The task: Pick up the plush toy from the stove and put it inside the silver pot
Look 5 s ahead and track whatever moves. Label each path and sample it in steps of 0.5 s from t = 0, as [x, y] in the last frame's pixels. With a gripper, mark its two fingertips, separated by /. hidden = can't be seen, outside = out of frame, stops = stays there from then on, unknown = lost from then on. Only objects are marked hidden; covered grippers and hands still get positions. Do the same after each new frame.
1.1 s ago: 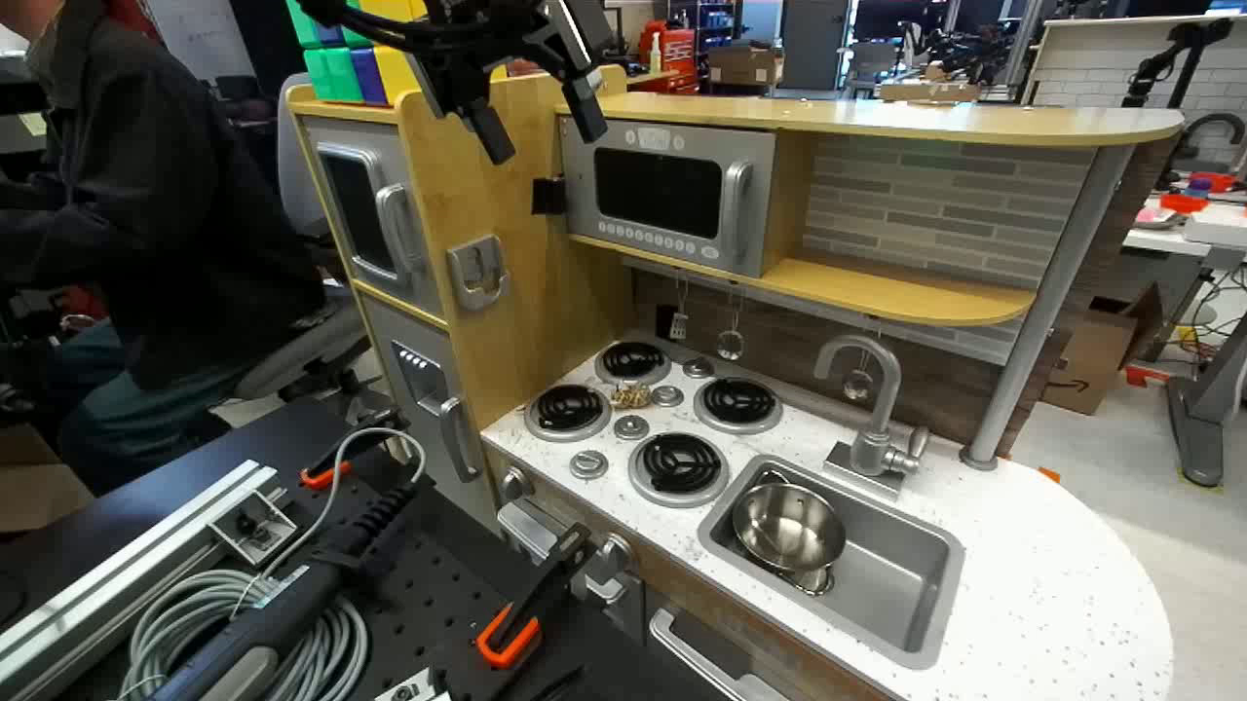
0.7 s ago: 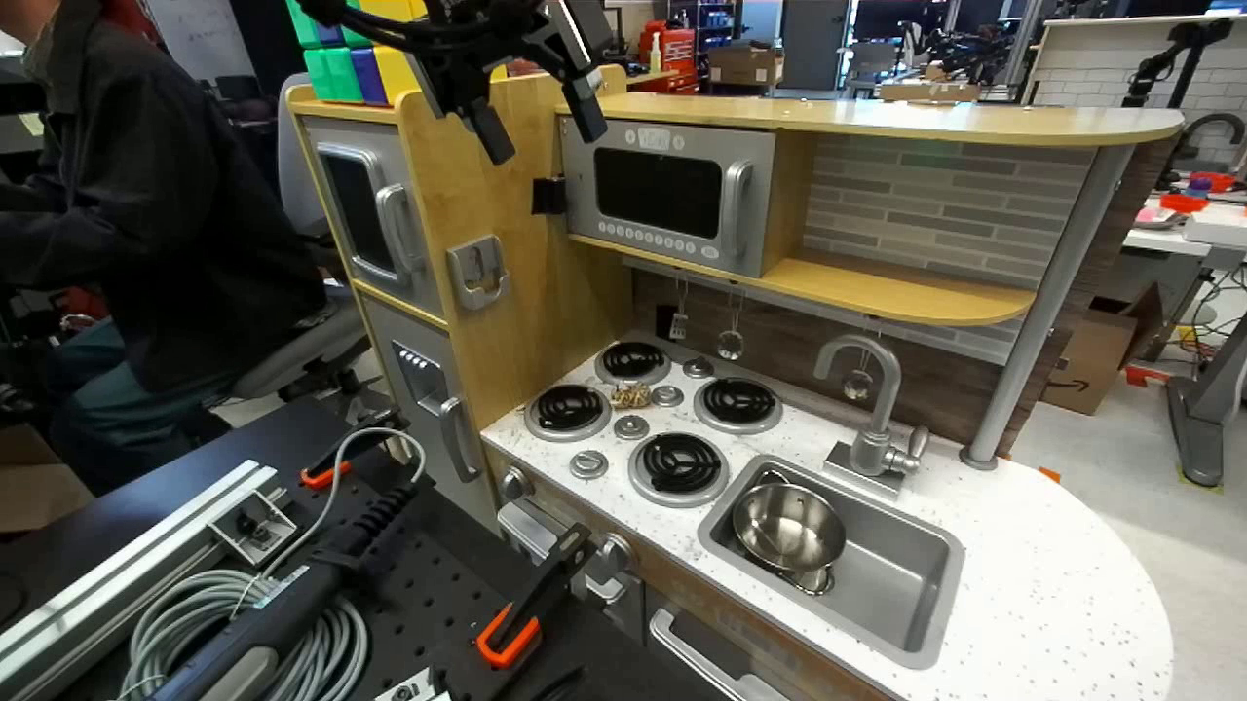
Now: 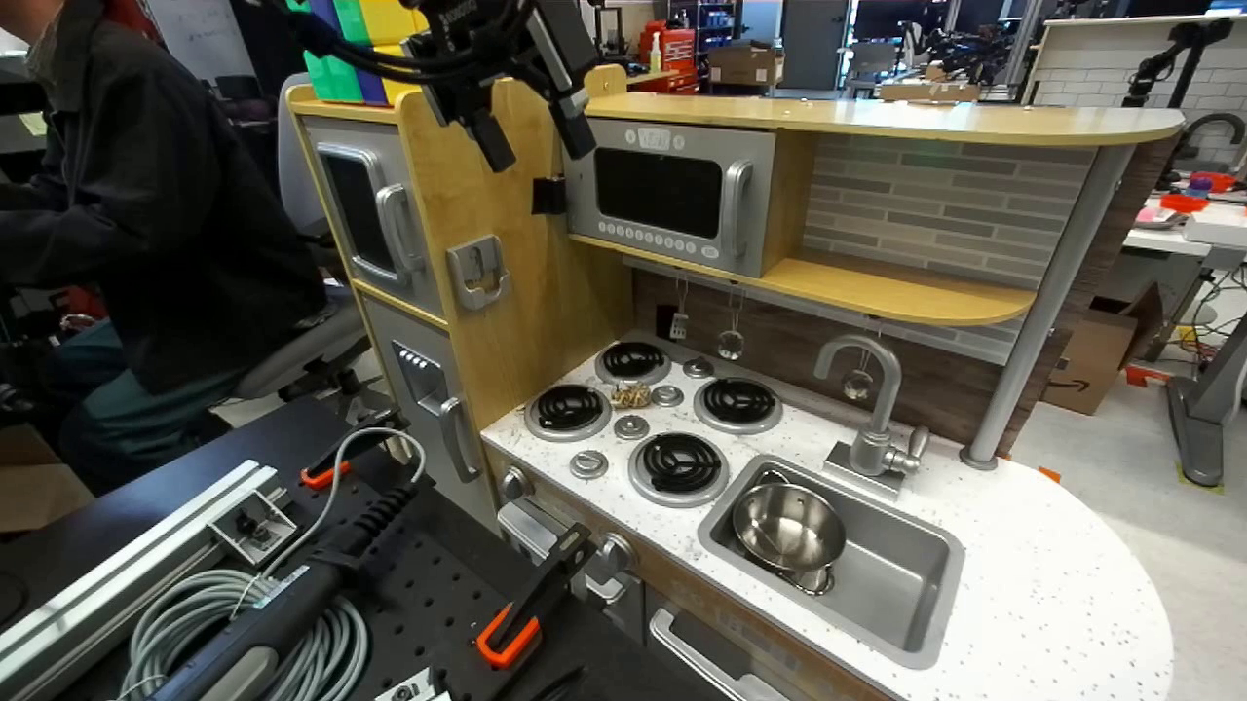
small brown spotted plush toy: [629, 397] [629, 397] [629, 397] [629, 397] [629, 397] [629, 397] [629, 397] [629, 397] [629, 397] [633, 392] [643, 376]
gripper: [585, 151]/[511, 166] [574, 259]/[530, 245] [626, 336]/[583, 315] [671, 328]/[606, 316] [673, 330]/[602, 317] [651, 346]/[583, 330] [590, 376]/[536, 351] [614, 385]/[565, 359] [642, 399]/[597, 375] [647, 406]/[616, 388] [648, 367]/[639, 361]

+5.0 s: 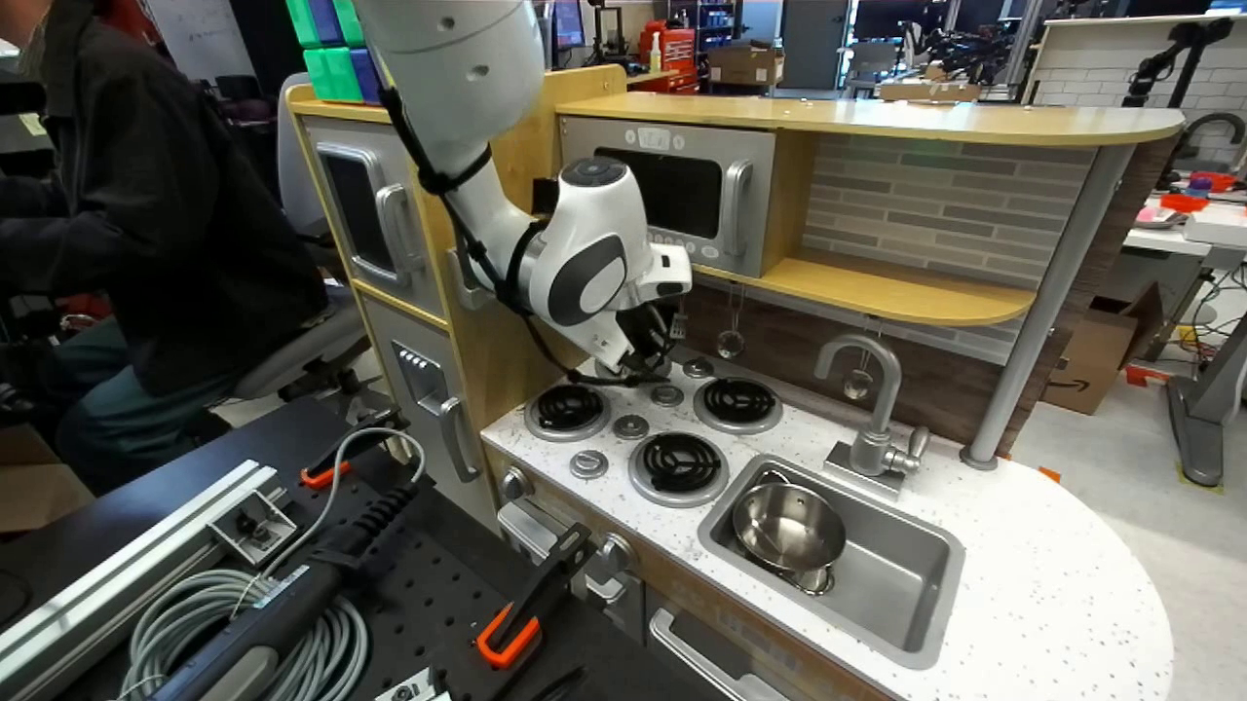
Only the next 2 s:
small brown spotted plush toy: [643, 376] [700, 395] [819, 480] [812, 512] [801, 539]
gripper: [648, 367]/[639, 361] [701, 405]/[696, 401] [833, 493]/[827, 487] [821, 493]/[807, 472] [835, 453]/[798, 405]

